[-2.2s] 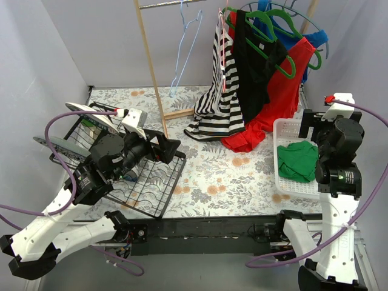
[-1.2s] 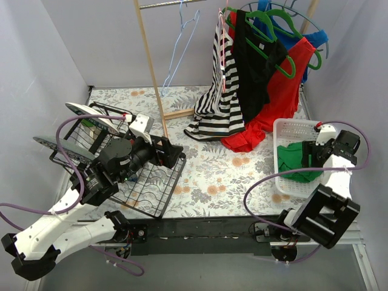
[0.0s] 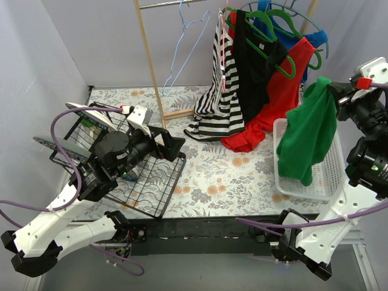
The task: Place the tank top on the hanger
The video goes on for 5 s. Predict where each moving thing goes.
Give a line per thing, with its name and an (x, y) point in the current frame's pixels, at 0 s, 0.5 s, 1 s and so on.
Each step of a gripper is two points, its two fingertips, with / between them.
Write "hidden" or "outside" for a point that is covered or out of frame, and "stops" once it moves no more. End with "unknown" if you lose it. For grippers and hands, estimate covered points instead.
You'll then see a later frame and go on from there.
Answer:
green tank top: (307, 132) (276, 123) (275, 122) (256, 145) (236, 168) (236, 178) stops
robot's left gripper: (162, 129)/(185, 138) (162, 124)/(184, 133) (164, 123)/(186, 132) (172, 123)/(194, 132) (175, 132)/(196, 141) (191, 171)/(207, 177) (193, 173)/(208, 172) (192, 171)/(207, 169) (200, 168)/(211, 165) (203, 165)/(213, 160) (206, 163)/(206, 163)
robot's right gripper: (331, 82)/(331, 82) (316, 59)/(316, 59) (322, 46)/(322, 46) (265, 105)/(265, 105) (238, 121)/(238, 121) (251, 185)/(255, 174) (220, 168)/(225, 155) (223, 155)/(223, 155) (242, 154)/(242, 154) (244, 159)/(244, 159) (248, 159)/(248, 159)

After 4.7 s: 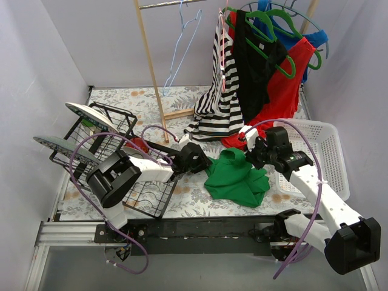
light blue wire hanger: (182, 48) (182, 48) (184, 48) (183, 48) (182, 48) (182, 47) (184, 45) (185, 43) (183, 51) (181, 67) (189, 97)
robot's left gripper: (206, 164)/(210, 162) (202, 157)/(203, 157) (203, 199)/(204, 199) (199, 195)/(210, 199) (172, 99)/(189, 101) (163, 60)/(176, 59) (180, 63)/(185, 63) (183, 60)/(184, 60) (180, 59)/(181, 59) (175, 83)/(176, 84) (172, 125)/(173, 126)
robot's right gripper: (246, 158)/(246, 158) (255, 158)/(255, 158) (260, 173)/(260, 173) (258, 170)/(263, 157) (237, 159)/(242, 147) (236, 161)/(241, 149) (237, 160)/(241, 149) (237, 159)/(242, 148) (237, 160)/(242, 149) (240, 156)/(243, 142) (247, 144)/(250, 125)

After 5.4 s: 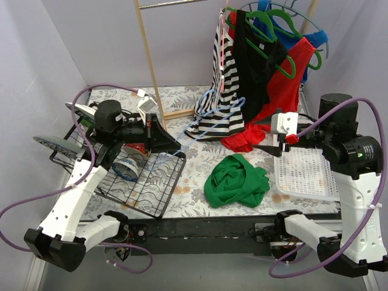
light blue wire hanger: (198, 125) (217, 156) (217, 161) (220, 163) (240, 160) (258, 157) (264, 166) (262, 174) (258, 179) (254, 181) (243, 178)
robot's left gripper: (181, 146)/(181, 147) (200, 165)/(200, 166) (201, 171)/(201, 171) (201, 172)/(201, 172) (198, 164)/(202, 171) (198, 184)/(210, 189) (203, 178)/(210, 180) (208, 178)/(209, 179) (208, 178)/(208, 178) (212, 176)/(213, 176) (217, 168)/(218, 169)
robot's right gripper: (250, 144)/(252, 123) (243, 157)/(243, 138) (241, 159)/(240, 143) (235, 155)/(235, 154) (250, 155)/(250, 155) (275, 152)/(275, 152) (276, 164)/(276, 164) (274, 172)/(274, 172) (272, 175)/(272, 175) (262, 177)/(262, 177) (253, 171)/(253, 171)

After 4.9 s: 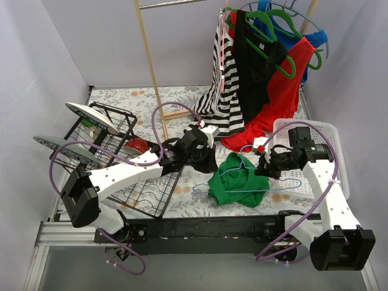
green tank top: (238, 181) (236, 181) (233, 182) (228, 184) (222, 185) (222, 186) (222, 186) (221, 186) (222, 182) (224, 178) (224, 177)
light blue wire hanger: (244, 179) (238, 172) (233, 171) (226, 171) (212, 168) (208, 161) (205, 157) (203, 155) (206, 159) stops
robot's left gripper: (217, 169)/(218, 169) (204, 159)/(218, 169) (199, 168)/(205, 187) (211, 179)/(211, 180) (202, 178)/(203, 179) (198, 176)/(198, 176) (199, 172)/(200, 172) (195, 170)/(196, 171) (195, 179)/(195, 179) stops
robot's right gripper: (254, 172)/(254, 172) (247, 168)/(247, 168) (244, 164)/(244, 164) (239, 166)/(239, 166) (237, 158)/(239, 145) (237, 156)/(244, 144) (221, 170)/(230, 159) (230, 163)/(230, 163) (242, 138)/(242, 138) (249, 130)/(249, 130) (250, 125)/(250, 125)

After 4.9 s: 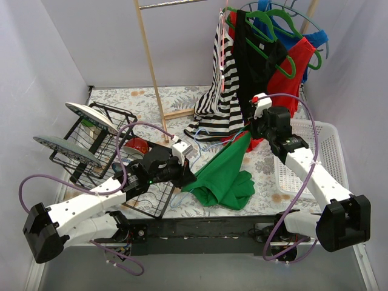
green tank top: (224, 176) (223, 178) (221, 181) (220, 184) (222, 186) (223, 186) (222, 186) (221, 187) (220, 188) (207, 186) (183, 160)
light blue wire hanger: (209, 159) (210, 161) (211, 163) (214, 168) (219, 170) (222, 169) (222, 171) (223, 172) (220, 172) (198, 164) (170, 128)
robot's left gripper: (196, 178)/(197, 179) (200, 175)/(200, 176) (199, 168)/(200, 169) (199, 182)/(200, 183) (201, 182)/(202, 184) (193, 171)/(200, 189) (188, 165)/(195, 186) (192, 178)/(194, 187) (194, 183)/(195, 184) (178, 182)/(179, 183) (155, 150)/(157, 151)
robot's right gripper: (250, 125)/(250, 125) (245, 129)/(245, 129) (246, 147)/(256, 129) (232, 164)/(230, 143) (223, 161)/(223, 161) (230, 159)/(230, 159) (231, 162)/(231, 162) (231, 163)/(231, 163) (231, 164)/(231, 164) (245, 146)/(249, 133) (257, 142)/(264, 133)

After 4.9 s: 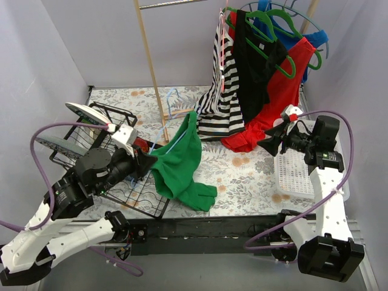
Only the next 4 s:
green tank top: (182, 165) (187, 122) (190, 90) (188, 83) (186, 81) (185, 82) (185, 83) (181, 85) (181, 84)
light blue wire hanger: (169, 133) (173, 92) (177, 58) (181, 48) (181, 46) (181, 46) (182, 47) (175, 48) (175, 49)
robot's left gripper: (156, 156)/(158, 156) (171, 116)/(173, 117) (176, 73)/(178, 73) (174, 66)/(176, 66) (176, 61)/(177, 61) (181, 62)/(182, 62) (180, 65)/(185, 65) (158, 62)/(182, 66) (144, 99)/(167, 106)
robot's right gripper: (257, 141)/(264, 132) (255, 151)/(260, 143) (254, 153)/(259, 145) (254, 154)/(259, 145) (254, 154)/(259, 145) (254, 154)/(258, 145) (254, 155)/(259, 146) (257, 154)/(264, 144) (293, 115)/(319, 108)

